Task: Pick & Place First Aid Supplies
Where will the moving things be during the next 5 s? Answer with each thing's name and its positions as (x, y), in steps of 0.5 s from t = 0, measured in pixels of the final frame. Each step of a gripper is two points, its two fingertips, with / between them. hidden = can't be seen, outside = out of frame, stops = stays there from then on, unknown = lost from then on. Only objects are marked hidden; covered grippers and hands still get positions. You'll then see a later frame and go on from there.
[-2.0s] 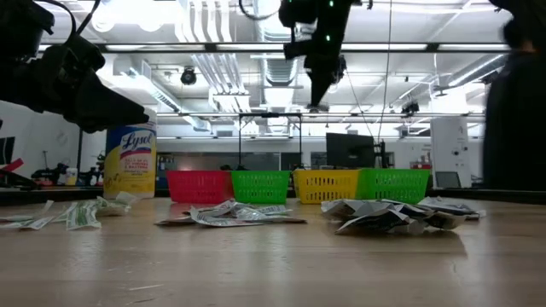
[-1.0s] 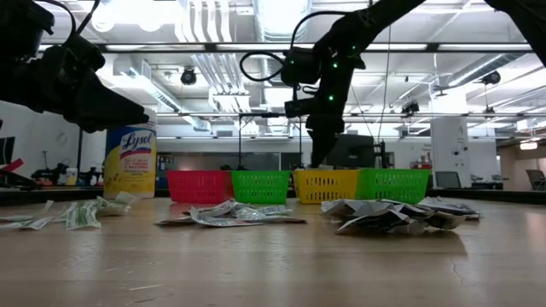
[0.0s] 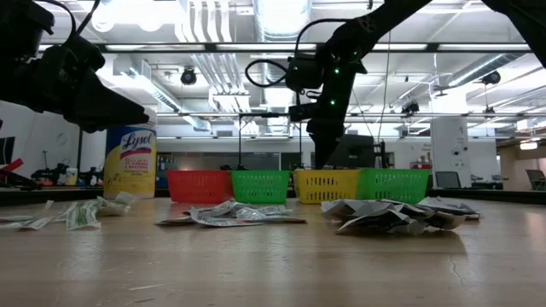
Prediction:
navy and white packet: hidden hidden hidden hidden hidden hidden hidden hidden hidden (338, 107) (325, 87)
robot's right gripper: (317, 169)/(318, 168) (317, 141)/(317, 146) (354, 128)/(349, 136) (382, 135)/(374, 142) (387, 184)/(380, 185) (379, 206)/(372, 206) (381, 216)/(377, 215) (371, 211)/(369, 210) (376, 187)/(376, 187) (321, 95)/(321, 95) (287, 16)/(287, 16)

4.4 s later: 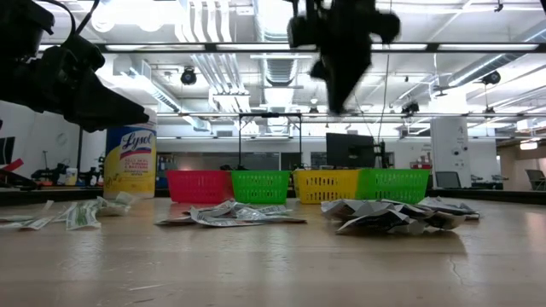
navy and white packet: (340, 111) (328, 91) (315, 71) (308, 62) (314, 96) (317, 132) (319, 158) (322, 169) hidden hidden hidden
robot's right gripper: (335, 116)/(335, 116) (289, 26)/(289, 26) (290, 23)/(290, 23) (302, 62)/(302, 62) (308, 95)/(308, 95) (308, 132)/(308, 132) (310, 157)/(310, 157) (317, 172)/(317, 172) (317, 177)/(317, 177) stops

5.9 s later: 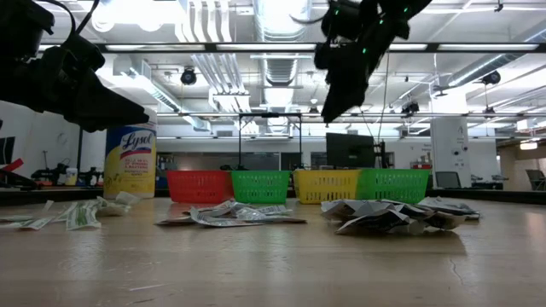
robot's right gripper: (322, 118)/(325, 123) (362, 59)/(362, 77) (397, 45)/(390, 69) (402, 83)/(390, 107) (427, 106)/(409, 133) (395, 114)/(370, 135) (370, 99)/(344, 121) (366, 107)/(351, 134) (313, 120)/(313, 145) (273, 72)/(276, 111) (302, 124)/(310, 141)

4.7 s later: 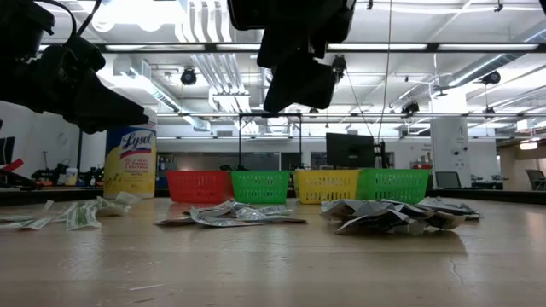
robot's right gripper: (270, 62)/(273, 103) (305, 115)/(317, 126) (301, 109)/(323, 124) (305, 160)/(331, 162) (295, 200)/(320, 195) (288, 191)/(310, 189) (290, 186)/(312, 185) (336, 193)/(348, 185) (347, 210)/(357, 199) (345, 209)/(353, 200) (345, 206)/(350, 201)

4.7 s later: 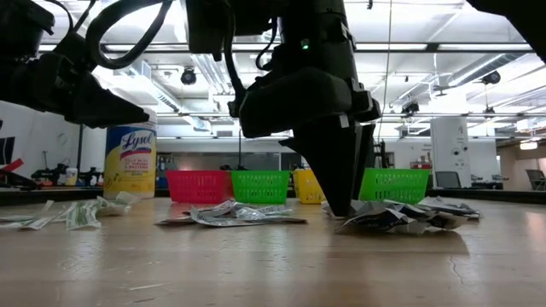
navy and white packet: (357, 211) (356, 209) (366, 197) (326, 89) (306, 27) (300, 18) (314, 57) (322, 108) (324, 145) (319, 159) (318, 168)
robot's right gripper: (345, 208)/(352, 200) (346, 205)/(349, 202) (355, 191)/(355, 191) (312, 82)/(312, 82) outside (294, 5)/(294, 5) (307, 45)/(307, 45) (314, 103)/(314, 103) (315, 140)/(315, 140) (312, 156)/(312, 156) (314, 159)/(314, 159)

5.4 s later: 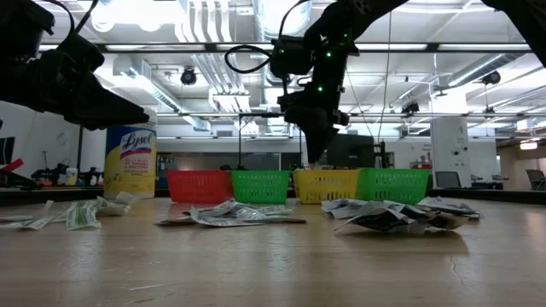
robot's right gripper: (311, 162)/(313, 161) (307, 141)/(311, 141) (322, 89)/(323, 98) (389, 106)/(388, 117) (399, 122)/(389, 136) (434, 113)/(412, 132) (467, 135)/(439, 153) (457, 130)/(431, 155) (438, 132)/(422, 157) (449, 182)/(439, 193) (458, 223)/(448, 224)

